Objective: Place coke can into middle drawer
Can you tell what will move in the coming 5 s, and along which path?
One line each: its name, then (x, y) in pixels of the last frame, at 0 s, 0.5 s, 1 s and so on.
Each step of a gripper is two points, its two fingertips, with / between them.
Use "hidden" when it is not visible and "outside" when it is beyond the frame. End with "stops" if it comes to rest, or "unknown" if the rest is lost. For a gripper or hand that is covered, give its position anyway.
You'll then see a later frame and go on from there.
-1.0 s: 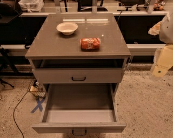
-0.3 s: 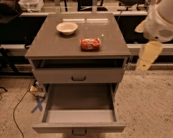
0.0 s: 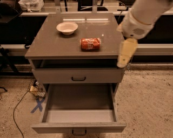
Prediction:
red coke can: (90, 44) (90, 44) (90, 44) (90, 44) (90, 44) (90, 44) (89, 43) (93, 45) (101, 49) (103, 59) (106, 70)
robot gripper: (121, 66)/(117, 30) (110, 64)/(109, 30) (101, 57)/(102, 29) (97, 53)/(98, 29) (94, 52)/(95, 30) (91, 52)/(93, 34) (89, 50)/(90, 40) (93, 51)/(94, 41) (101, 56)/(102, 44) (103, 67)/(104, 55) (105, 77)/(106, 65)

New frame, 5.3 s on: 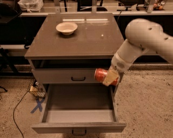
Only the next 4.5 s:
red coke can: (107, 77) (107, 82) (106, 90) (105, 97) (101, 98) (98, 99) (91, 101) (84, 101) (82, 100) (82, 100)
robot gripper: (106, 84)/(107, 73) (106, 89)/(108, 78) (105, 97)/(107, 86) (102, 103)/(105, 93) (99, 104)/(101, 94) (95, 105)/(97, 96) (89, 106)/(91, 97) (82, 106)/(84, 98) (80, 105)/(82, 97) (79, 104)/(81, 97)

